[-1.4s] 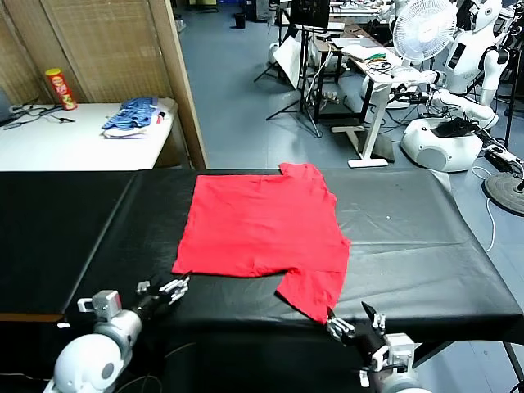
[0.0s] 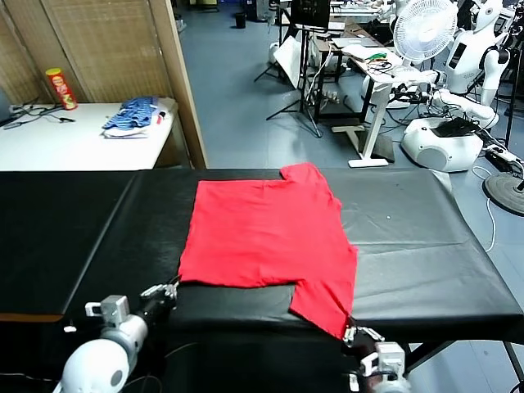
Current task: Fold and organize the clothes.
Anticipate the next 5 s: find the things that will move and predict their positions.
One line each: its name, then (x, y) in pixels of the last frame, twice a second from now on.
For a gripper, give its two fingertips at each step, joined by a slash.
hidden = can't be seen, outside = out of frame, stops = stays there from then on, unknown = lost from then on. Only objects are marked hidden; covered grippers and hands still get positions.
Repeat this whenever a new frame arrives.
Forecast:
red T-shirt: (274, 241) (270, 234) (267, 227) (264, 222) (264, 222) (264, 222) (263, 227) (263, 243) (263, 248) stops
robot's left gripper: (181, 280)/(183, 280) (180, 263)/(183, 263) (182, 246)/(184, 246) (177, 241)/(179, 241) (166, 251)/(195, 251) (177, 265)/(196, 265) (174, 267)/(177, 267) (168, 290)/(171, 291) (142, 287)/(174, 293) (154, 228)/(184, 230) (182, 201)/(207, 201)
robot's right gripper: (355, 308)/(352, 308) (350, 251)/(347, 251) (341, 225)/(338, 225) (335, 223)/(324, 225) (353, 247)/(325, 253) (339, 258)/(336, 259) (348, 272)/(346, 272) (351, 297)/(342, 298) (383, 256)/(350, 261) (362, 200)/(334, 203) (341, 192)/(316, 193)

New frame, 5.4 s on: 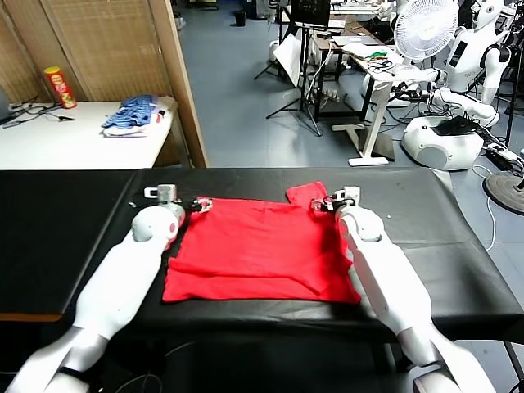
red T-shirt: (263, 249) (263, 249) (260, 248) (257, 254) (255, 264) (255, 269) (255, 269) (255, 269) (254, 267) stops
robot's left gripper: (190, 199)/(214, 198) (201, 201)/(205, 201) (193, 194)/(195, 194) (175, 209)/(177, 209) (170, 233)/(172, 234) (170, 260)/(176, 262) (160, 240)/(189, 245) (176, 238)/(199, 238) (179, 235)/(182, 235) (168, 232)/(182, 233) (154, 243)/(183, 241)
robot's right gripper: (335, 197)/(311, 197) (323, 197)/(320, 197) (326, 188)/(324, 188) (335, 207)/(333, 207) (336, 252)/(334, 253) (338, 256)/(328, 258) (360, 225)/(330, 228) (341, 232)/(321, 233) (334, 236)/(332, 236) (348, 239)/(328, 239) (355, 235)/(325, 235)

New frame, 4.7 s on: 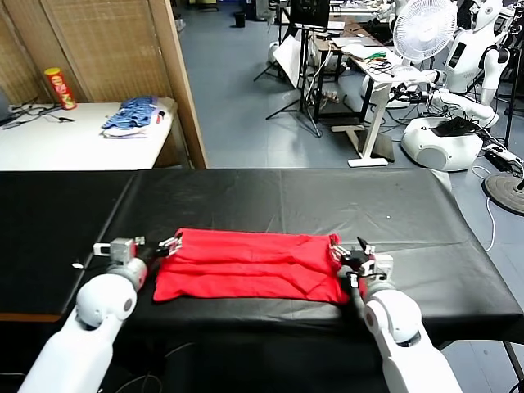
red T-shirt: (253, 266) (253, 266) (252, 266) (208, 263) (195, 260) (214, 260) (221, 261) (220, 262) (219, 262) (219, 262) (213, 260)
robot's left gripper: (157, 232)/(184, 233) (154, 256)/(181, 253) (171, 265)/(178, 264) (135, 249)/(138, 249) (132, 246)/(135, 247) (220, 245)/(223, 245) (235, 244)/(239, 244) (213, 239)/(242, 241) (169, 250)/(199, 249) (169, 253)/(194, 246) (182, 260)/(193, 253)
robot's right gripper: (358, 237)/(329, 237) (355, 234)/(325, 234) (351, 235)/(321, 236) (355, 233)/(325, 234) (358, 238)/(327, 238) (365, 242)/(333, 242) (354, 241)/(323, 242) (312, 233)/(283, 240) (267, 242)/(241, 257) (271, 231)/(243, 242) (294, 217)/(264, 224)

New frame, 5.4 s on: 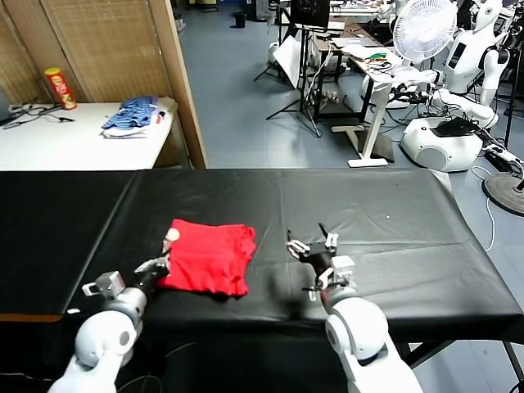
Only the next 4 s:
red T-shirt: (207, 258) (136, 246) (129, 243) (166, 255) (198, 265) (210, 262) (221, 259) (228, 258) (228, 258)
robot's left gripper: (174, 252)/(176, 251) (103, 235)/(106, 236) (134, 229)/(138, 230) (220, 252)/(227, 254) (205, 238)/(236, 246) (194, 243)/(226, 250) (188, 252)/(219, 259) (177, 274)/(209, 281) (147, 310)/(181, 313)
robot's right gripper: (315, 225)/(283, 230) (334, 237)/(301, 241) (337, 240)/(305, 245) (326, 248)/(295, 255) (262, 261)/(234, 267) (244, 257)/(239, 259) (299, 246)/(278, 257) (358, 282)/(322, 289) (380, 327)/(341, 329)

